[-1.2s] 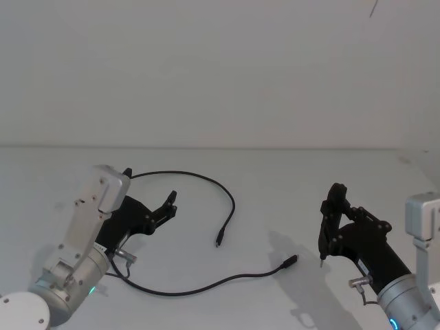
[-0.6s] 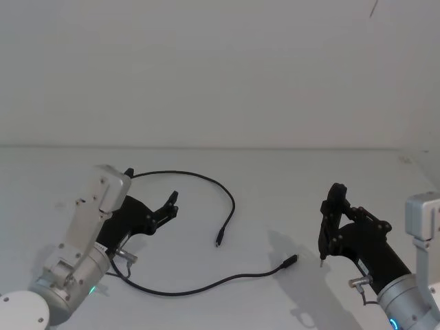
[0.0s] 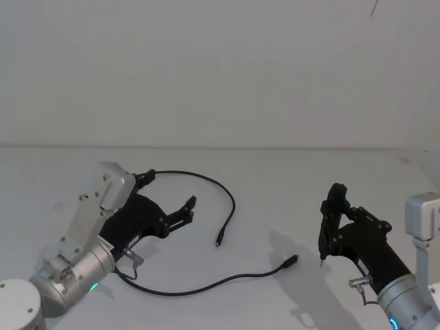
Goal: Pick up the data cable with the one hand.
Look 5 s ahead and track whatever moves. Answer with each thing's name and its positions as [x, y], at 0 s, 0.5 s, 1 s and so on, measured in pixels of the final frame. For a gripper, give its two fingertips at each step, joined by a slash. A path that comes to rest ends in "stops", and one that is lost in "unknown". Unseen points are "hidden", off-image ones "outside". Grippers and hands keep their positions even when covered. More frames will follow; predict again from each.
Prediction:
black data cable: [181, 233] [181, 233] [181, 233] [181, 233] [181, 233] [181, 233] [181, 233] [177, 231] [170, 227] [165, 222] [163, 220]
black screwdriver: [330, 220] [330, 220] [330, 220] [330, 220] [330, 220] [330, 220] [330, 220] [330, 220] [330, 220] [328, 215] [320, 206]
robot's left gripper: [158, 170]/[197, 198] [184, 191]/[217, 223] [205, 228]/[230, 264] [216, 251]/[234, 288] [223, 259]/[237, 298] [234, 264]/[245, 296] [240, 273]/[245, 286] [233, 274]/[234, 276] [222, 265]/[224, 268] [209, 255]/[210, 257] [205, 252]/[206, 254]
robot's right gripper: [326, 201]/[340, 198] [326, 201]/[340, 198] [326, 201]/[340, 197] [326, 201]/[340, 198] [326, 201]/[340, 197] [326, 201]/[340, 198] [326, 201]/[340, 198] [326, 201]/[340, 198] [326, 201]/[340, 198] [326, 199]/[339, 195] [316, 174]/[329, 172]

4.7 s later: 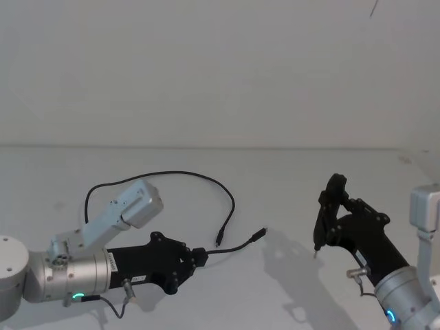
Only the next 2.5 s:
black screwdriver: [327, 212] [316, 202] [305, 192] [295, 186] [284, 182] [280, 182]
robot's right gripper: [325, 190]/[338, 187] [309, 167]/[322, 165] [303, 166]/[316, 165] [295, 163]/[308, 162] [285, 159]/[298, 158] [281, 162]/[294, 160]

